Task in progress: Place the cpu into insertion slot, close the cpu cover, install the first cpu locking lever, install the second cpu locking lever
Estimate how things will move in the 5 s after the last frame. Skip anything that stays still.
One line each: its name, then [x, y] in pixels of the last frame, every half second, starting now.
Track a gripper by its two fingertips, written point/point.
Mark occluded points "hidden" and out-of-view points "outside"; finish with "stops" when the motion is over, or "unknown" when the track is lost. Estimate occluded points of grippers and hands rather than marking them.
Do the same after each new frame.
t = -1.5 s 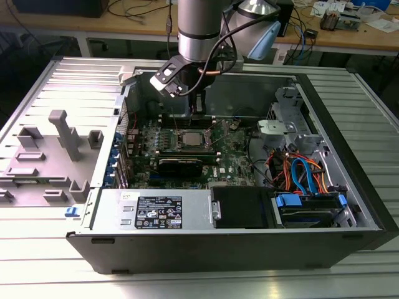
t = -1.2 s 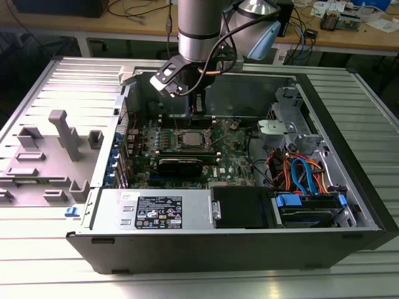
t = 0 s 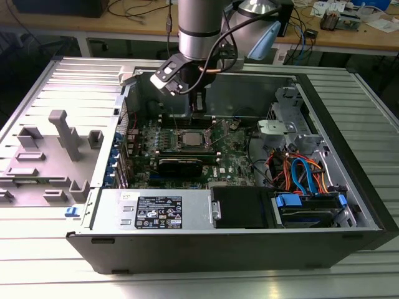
gripper: [195, 123]/[195, 123] [197, 123]/[197, 123] [199, 123]/[199, 123] [200, 123]/[200, 123] [200, 122]/[200, 122] [200, 122]/[200, 122] [200, 122]/[200, 122] [201, 122]/[201, 122] stops

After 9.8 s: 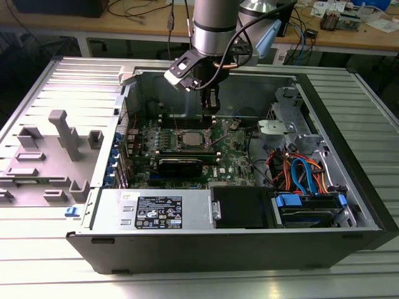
gripper: [206, 120]/[206, 120] [207, 120]/[207, 120] [210, 121]/[210, 120] [210, 121]/[210, 121] [211, 120]/[211, 120] [215, 120]/[215, 120] [219, 120]/[219, 120] [220, 120]/[220, 120] [224, 121]/[224, 121] [230, 121]/[230, 121] [233, 122]/[233, 122]

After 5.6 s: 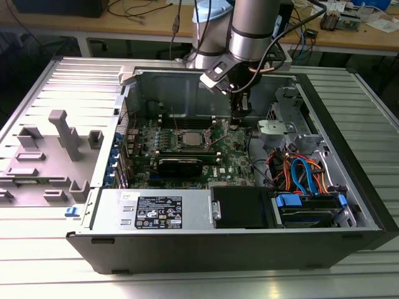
gripper: [234, 123]/[234, 123] [233, 125]/[233, 125] [233, 127]/[233, 127] [233, 127]/[233, 127] [233, 127]/[233, 127] [231, 127]/[231, 127] [230, 127]/[230, 127] [229, 127]/[229, 127] stops

